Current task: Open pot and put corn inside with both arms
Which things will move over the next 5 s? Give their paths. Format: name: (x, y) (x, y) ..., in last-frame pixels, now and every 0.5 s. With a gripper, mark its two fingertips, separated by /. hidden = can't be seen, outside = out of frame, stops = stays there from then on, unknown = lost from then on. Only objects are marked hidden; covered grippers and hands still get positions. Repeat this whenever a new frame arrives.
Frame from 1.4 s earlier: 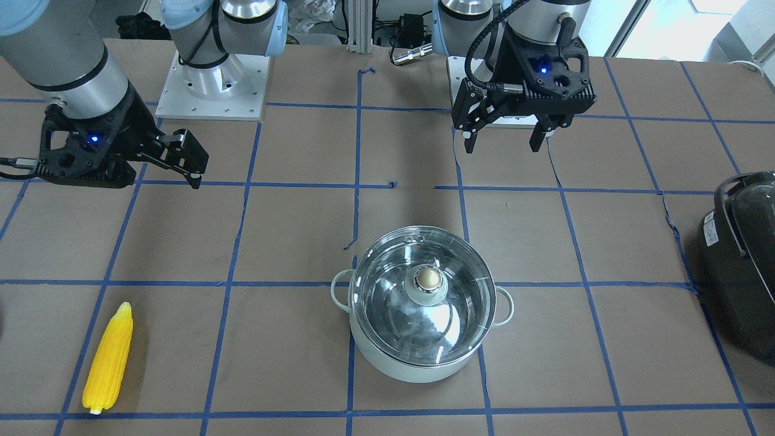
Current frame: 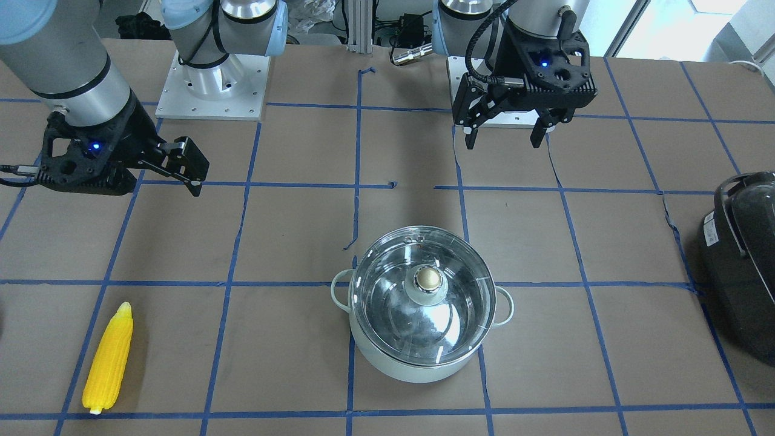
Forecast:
robot's left gripper: (530, 145)/(471, 146) (530, 145)/(471, 146) (530, 144)/(471, 145) (530, 145)/(470, 146) (529, 144)/(470, 145) (528, 143)/(469, 144) (528, 167)/(469, 168) (496, 264)/(437, 266) (459, 295)/(404, 298) (447, 288)/(407, 290) (441, 286)/(413, 287)
robot's right gripper: (197, 191)/(137, 187) (196, 192)/(137, 187) (197, 191)/(137, 187) (194, 196)/(135, 192) (156, 233)/(97, 226) (133, 288)/(77, 282) (125, 325)/(70, 325) (135, 349)/(83, 350) (138, 355)/(91, 357) (122, 360)/(99, 360) (117, 356)/(93, 354)

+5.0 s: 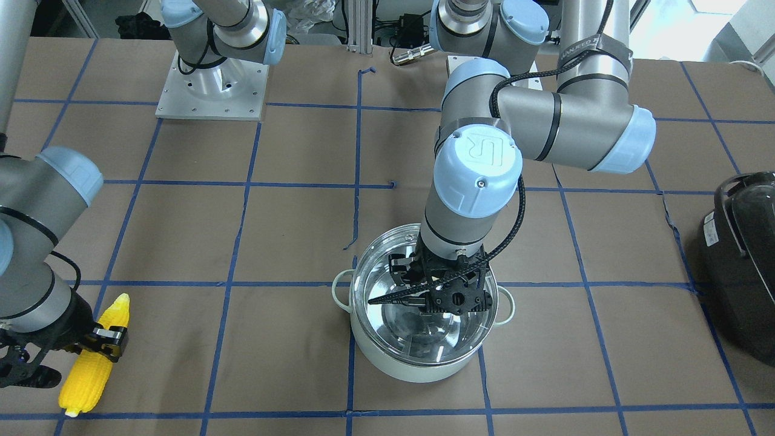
yellow corn cob: (94, 356) (195, 343) (290, 327) (371, 302) (408, 296) (413, 304) stops
glass pot lid with knob: (424, 293) (487, 299) (545, 305) (585, 308) (599, 305) (592, 298) stops
robot's left gripper: (441, 286)/(413, 287) (484, 287)/(454, 288) (579, 298)/(550, 300) (623, 304)/(597, 304) (613, 300)/(590, 300) (605, 291)/(583, 292) (621, 288)/(578, 289) (619, 265)/(568, 262) (571, 195)/(507, 189) (534, 152)/(470, 146) (536, 138)/(473, 137)
robot's right gripper: (117, 356)/(93, 354) (200, 349)/(180, 346) (314, 322)/(294, 320) (396, 297)/(377, 296) (418, 290)/(399, 289) (435, 286)/(385, 283) (359, 303)/(304, 293) (211, 272)/(152, 257) (176, 238)/(119, 220) (208, 203)/(148, 190) (213, 168)/(150, 161)

